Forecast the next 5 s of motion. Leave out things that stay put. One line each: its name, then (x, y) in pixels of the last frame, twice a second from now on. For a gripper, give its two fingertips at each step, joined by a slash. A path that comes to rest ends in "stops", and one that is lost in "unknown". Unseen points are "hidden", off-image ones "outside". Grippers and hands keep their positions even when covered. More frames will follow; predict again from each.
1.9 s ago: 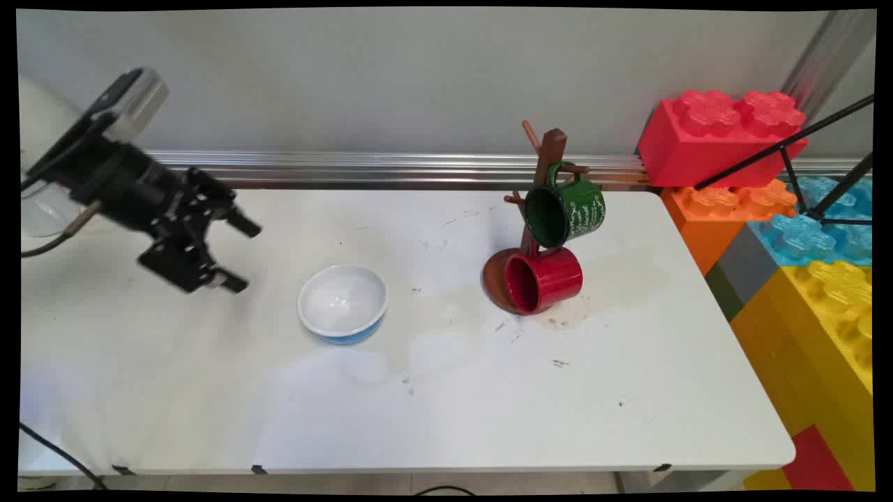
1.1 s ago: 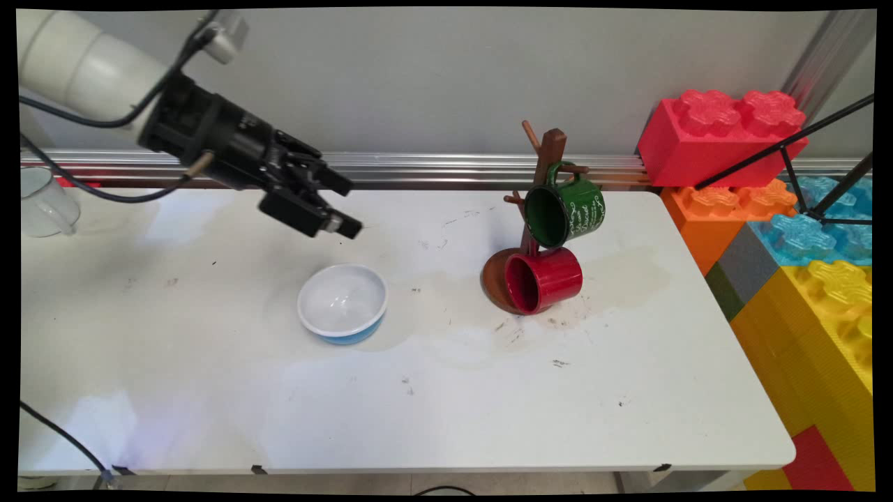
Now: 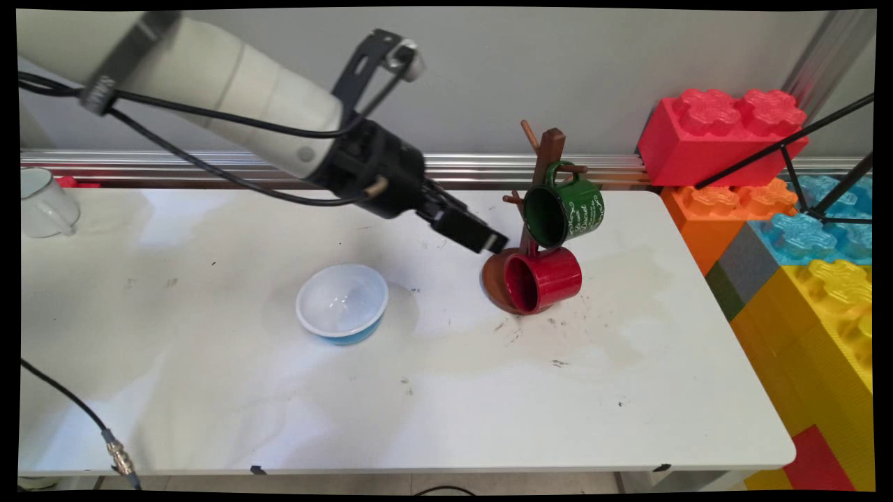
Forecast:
robot gripper: (504, 245)/(480, 227) (549, 244)/(521, 227) (580, 239)/(548, 221) (596, 235)/(564, 216) (604, 233)/(571, 215) (609, 233)/(575, 215) (614, 229)/(582, 213) (605, 220)/(582, 209) (593, 219)/(576, 210) (586, 219)/(573, 211) (598, 213)/(584, 206)

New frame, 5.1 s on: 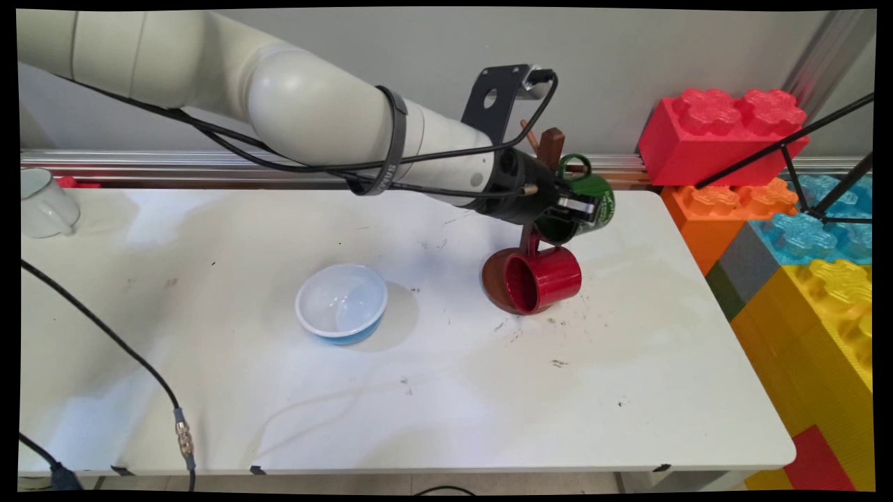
green mug with white lettering: (575, 205) (611, 205) (627, 223) (593, 247) (548, 255) (480, 241) (412, 226) (401, 218) (390, 210) (383, 210) (386, 224)
robot gripper: (600, 212)/(586, 205) (639, 211)/(623, 204) (657, 227)/(639, 219) (618, 258)/(603, 246) (569, 272)/(558, 258) (495, 261)/(489, 247) (420, 250)/(420, 236) (410, 241)/(410, 227) (400, 232)/(399, 219) (394, 230)/(393, 217) (397, 242)/(394, 230)

